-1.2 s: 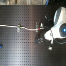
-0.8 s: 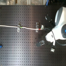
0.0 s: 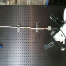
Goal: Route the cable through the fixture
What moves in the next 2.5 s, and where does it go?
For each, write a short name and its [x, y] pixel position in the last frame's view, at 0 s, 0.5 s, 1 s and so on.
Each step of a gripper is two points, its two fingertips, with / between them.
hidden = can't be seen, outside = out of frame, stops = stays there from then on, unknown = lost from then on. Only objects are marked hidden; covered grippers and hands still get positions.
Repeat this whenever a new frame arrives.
white cable with green and red marks: [29, 28] [28, 28] [27, 28] [27, 28] [26, 28] [26, 28]
robot's right gripper: [58, 31]/[59, 31] [57, 31]/[57, 30] [56, 30]/[56, 30] [54, 30]/[54, 30] [54, 29]/[55, 28] [52, 28]/[53, 28]

